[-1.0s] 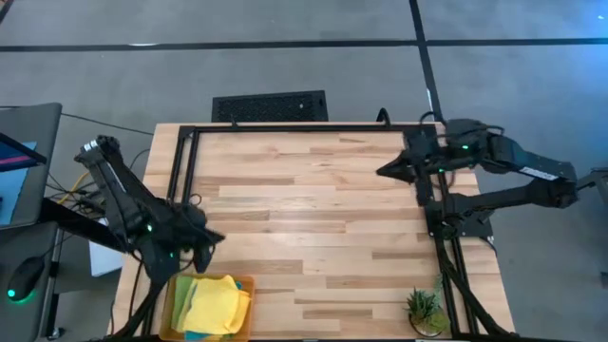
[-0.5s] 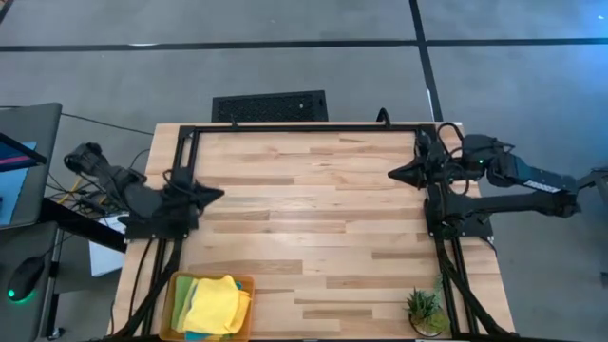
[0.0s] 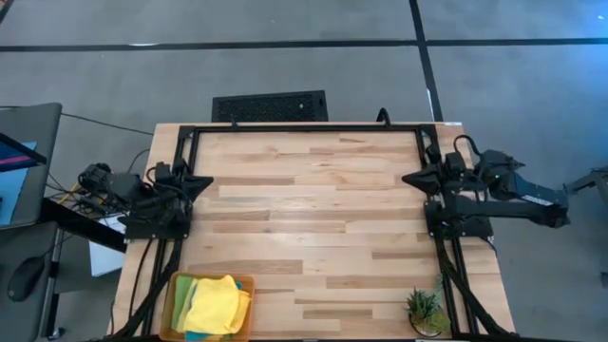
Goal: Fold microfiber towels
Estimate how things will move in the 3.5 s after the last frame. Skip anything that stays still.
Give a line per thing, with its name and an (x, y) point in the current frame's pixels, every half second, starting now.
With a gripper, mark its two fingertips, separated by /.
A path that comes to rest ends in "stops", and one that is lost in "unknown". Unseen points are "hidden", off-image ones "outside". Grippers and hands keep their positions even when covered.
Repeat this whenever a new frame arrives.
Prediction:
robot's left gripper: (215, 179)/(215, 179) (222, 185)/(222, 185) (232, 196)/(232, 196) (227, 182)/(227, 182) stops
robot's right gripper: (402, 178)/(402, 177) (400, 186)/(400, 185) (381, 195)/(381, 195) stops

